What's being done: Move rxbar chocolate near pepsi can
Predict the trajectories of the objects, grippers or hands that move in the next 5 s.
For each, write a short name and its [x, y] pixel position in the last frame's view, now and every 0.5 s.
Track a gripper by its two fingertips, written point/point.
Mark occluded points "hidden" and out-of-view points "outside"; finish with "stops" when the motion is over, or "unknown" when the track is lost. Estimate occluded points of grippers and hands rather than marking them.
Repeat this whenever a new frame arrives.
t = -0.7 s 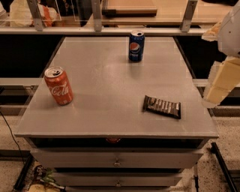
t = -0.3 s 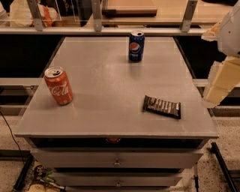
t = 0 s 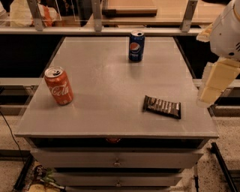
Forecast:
black rxbar chocolate bar: [162, 107] [162, 107] [162, 107] [162, 107] [162, 107] [162, 107] [162, 107] [164, 105] [165, 102] [168, 96] [171, 82]
robot gripper: [202, 104]/[198, 38] [184, 108]/[182, 50] [172, 113]/[169, 63] [166, 118]/[165, 74] [164, 122]/[165, 80] [162, 123]/[167, 84] [157, 120]/[164, 89] [158, 114]/[164, 90] [159, 108]/[163, 90] [161, 100]/[164, 85] [164, 87]/[167, 72]

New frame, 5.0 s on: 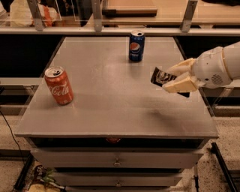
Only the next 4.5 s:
black rxbar chocolate bar: [171, 82] [168, 79] [166, 77] [154, 69] [143, 61] [142, 60] [142, 59] [140, 61] [138, 65] [137, 68]
robot gripper: [164, 87]/[167, 72] [162, 84]/[165, 70] [160, 82]/[162, 67] [149, 73]/[152, 59] [138, 63]/[141, 52] [137, 62]/[141, 51] [137, 61]/[140, 50] [137, 62]/[141, 50] [141, 66]/[148, 44] [146, 69]/[155, 37]

